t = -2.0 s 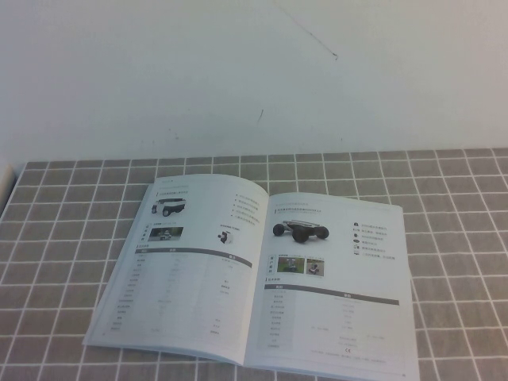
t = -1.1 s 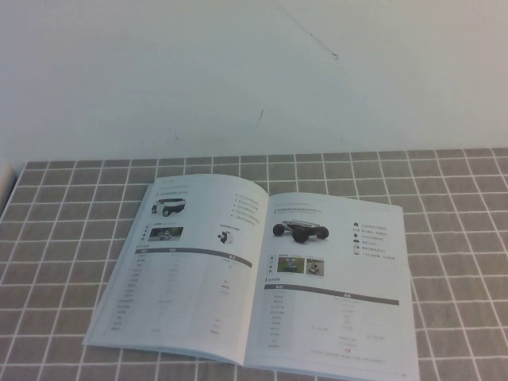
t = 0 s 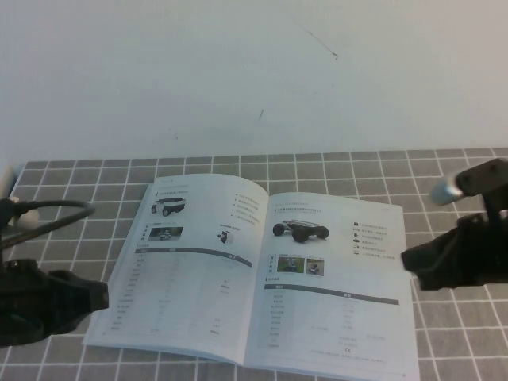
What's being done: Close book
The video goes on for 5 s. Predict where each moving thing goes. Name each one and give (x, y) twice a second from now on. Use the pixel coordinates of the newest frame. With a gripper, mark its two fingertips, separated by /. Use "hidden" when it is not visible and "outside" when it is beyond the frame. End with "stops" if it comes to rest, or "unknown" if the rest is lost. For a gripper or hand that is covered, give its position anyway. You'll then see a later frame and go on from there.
white product brochure: (259, 277) (259, 277) (258, 276) (258, 276) (258, 276) (269, 270) (289, 260) (296, 256) (329, 266) (330, 279) (335, 283)
left gripper: (107, 294)/(106, 298) (125, 294)/(123, 299) (125, 252)/(123, 256) (122, 251)/(121, 255) (125, 258)/(124, 262) (153, 255)/(152, 259) (207, 242)/(205, 246) (252, 221)/(250, 225) (331, 228)/(330, 232) (360, 194)/(358, 198) (399, 136)/(397, 141)
right gripper: (402, 257)/(405, 264) (363, 310)/(366, 317) (356, 321)/(360, 329) (356, 321)/(359, 329) (356, 321)/(359, 328) (356, 321)/(359, 328) (360, 314)/(363, 322) (379, 273)/(381, 281) (379, 203)/(382, 210) (381, 173)/(383, 180) (385, 172)/(388, 179)

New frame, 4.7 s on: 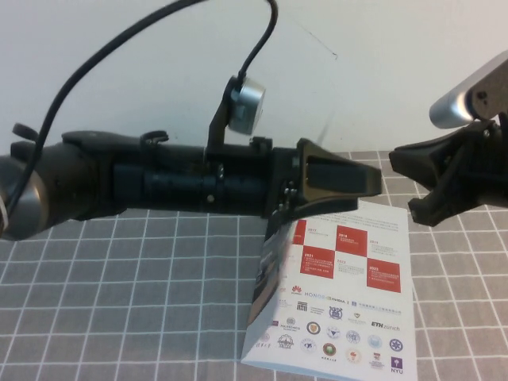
left gripper: (381, 179)/(379, 184) (410, 106)/(408, 112) (73, 112)/(71, 117) outside outside outside outside outside outside outside outside
right gripper: (391, 156)/(393, 164) (382, 182)/(385, 189) outside outside outside outside outside outside outside outside outside

